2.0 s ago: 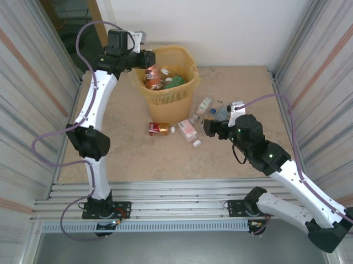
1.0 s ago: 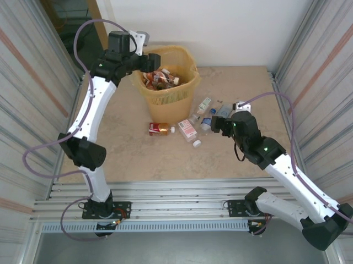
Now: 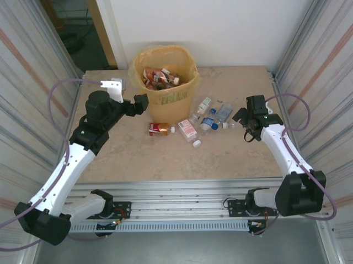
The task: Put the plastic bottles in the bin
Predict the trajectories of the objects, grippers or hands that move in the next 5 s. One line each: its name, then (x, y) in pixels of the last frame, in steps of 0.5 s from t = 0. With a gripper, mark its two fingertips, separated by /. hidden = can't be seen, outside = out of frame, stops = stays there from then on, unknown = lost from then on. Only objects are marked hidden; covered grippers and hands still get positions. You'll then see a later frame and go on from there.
clear unlabelled bottle with white cap: (238, 124) (238, 124) (238, 124) (239, 123) (240, 122) (241, 121) (237, 113) (224, 101) (213, 97) (204, 96) (190, 82)
robot's left gripper: (124, 91)/(145, 94) (127, 94)/(147, 95) (129, 95)/(148, 95) (130, 95)/(149, 96) (130, 95)/(149, 96) (131, 96)/(150, 96) (135, 94)/(153, 94) (169, 88)/(183, 93) (196, 86)/(207, 95) (203, 93)/(209, 99) (192, 75)/(199, 80)
robot's right gripper: (240, 118)/(256, 131) (238, 115)/(251, 129) (235, 116)/(247, 130) (234, 119)/(246, 133) (234, 124)/(244, 134) (234, 125)/(242, 132) (229, 110)/(239, 115) (215, 103)/(226, 103) (197, 108)/(208, 104) (190, 107)/(200, 102) (189, 107)/(209, 100)

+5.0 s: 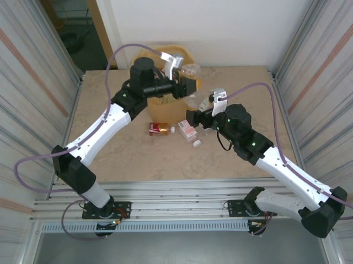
clear unlabelled bottle with white cap: (190, 82) (184, 75) (177, 67) (174, 64) (176, 67) (173, 68) stops
robot's left gripper: (194, 78)/(200, 82) (171, 44)/(178, 44) (170, 51)/(177, 48) (167, 55)/(177, 51) (163, 56)/(174, 54) (167, 59)/(174, 58) (166, 65)/(175, 64) (155, 58)/(170, 60) (141, 85)/(159, 87) (138, 92)/(156, 92) (138, 93)/(156, 93)
robot's right gripper: (189, 107)/(209, 100) (203, 106)/(225, 102) (210, 109)/(232, 107) (210, 109)/(232, 108) (209, 110)/(231, 108) (209, 110)/(230, 108) (220, 110)/(241, 116) (214, 119)/(231, 127) (215, 119)/(229, 128) (217, 113)/(230, 122) (218, 113)/(230, 121)

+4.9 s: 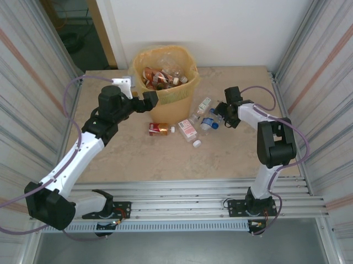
pale blue water bottle with blue cap: (222, 115) (227, 116) (228, 114) (227, 112) (218, 103) (207, 95) (198, 93) (194, 84) (181, 61) (169, 54) (171, 64)
robot's left gripper: (138, 93)/(156, 93) (138, 93)/(156, 93) (138, 93)/(156, 93) (138, 93)/(155, 93) (149, 92)/(165, 94) (180, 89)/(194, 96) (192, 89)/(202, 95) (193, 82)/(199, 85) (175, 52)/(182, 53) (162, 49)/(170, 48) (164, 56)/(171, 55)
robot's right gripper: (218, 113)/(230, 121) (218, 117)/(230, 124) (221, 119)/(228, 123) (221, 118)/(229, 121) (212, 109)/(221, 111) (202, 104)/(211, 103) (193, 108)/(202, 105) (190, 107)/(206, 102) (201, 107)/(223, 102) (204, 109)/(226, 105) (203, 110)/(225, 106)

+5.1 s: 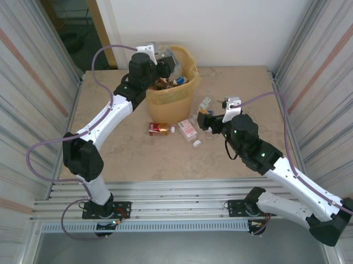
pale blue water bottle with blue cap: (171, 65) (168, 70) (160, 82) stops
robot's left gripper: (164, 60)/(172, 59) (162, 67)/(173, 66) (150, 67)/(165, 66) (137, 66)/(157, 65) (127, 76)/(149, 76) (119, 97)/(140, 96) (108, 110)/(129, 107) (106, 113)/(127, 108) stops
robot's right gripper: (203, 110)/(224, 106) (202, 110)/(223, 107) (201, 110)/(223, 107) (202, 111)/(224, 108) (211, 111)/(233, 112) (215, 118)/(235, 122) (209, 123)/(227, 127) (204, 125)/(220, 128) (204, 127)/(219, 129) (204, 129)/(218, 131) (206, 130)/(217, 132)

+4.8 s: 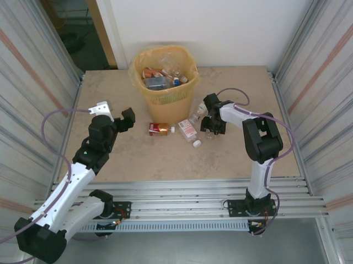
Pepsi bottle with blue label: (211, 125) (212, 125) hidden (222, 109) (213, 109) (199, 110) (192, 109) (190, 106) (189, 104) (184, 95) (164, 72)
robot's left gripper: (108, 114)/(128, 109) (108, 115)/(128, 109) (109, 114)/(129, 108) (114, 113)/(133, 109) (122, 112)/(140, 109) (144, 104)/(159, 106) (172, 102)/(184, 109) (189, 103)/(196, 108) (192, 104)/(196, 107) (183, 89)/(187, 92) (157, 55)/(161, 56)
robot's right gripper: (205, 130)/(217, 131) (207, 131)/(217, 132) (212, 134)/(221, 135) (215, 123)/(225, 125) (209, 117)/(219, 117) (195, 120)/(204, 117) (188, 121)/(198, 116) (186, 121)/(196, 116) (187, 121)/(198, 115) (188, 118)/(209, 109) (194, 118)/(216, 110)

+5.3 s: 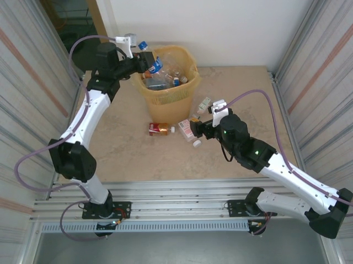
Pepsi bottle with blue label: (153, 63) (155, 72) (157, 78) stops
robot's left gripper: (150, 55)/(155, 55) (152, 63)/(157, 62) (148, 65)/(157, 64) (143, 65)/(156, 66) (126, 74)/(146, 77) (112, 99)/(134, 99) (109, 115)/(129, 113) (103, 118)/(123, 114) (103, 118)/(123, 114) (103, 118)/(123, 114) (106, 119)/(125, 115)
robot's right gripper: (195, 118)/(216, 110) (194, 118)/(215, 110) (193, 118)/(215, 111) (195, 117)/(217, 110) (198, 115)/(220, 111) (199, 113)/(221, 110) (190, 119)/(211, 115) (181, 129)/(199, 123) (183, 135)/(199, 130) (184, 138)/(195, 134) (183, 138)/(194, 134)

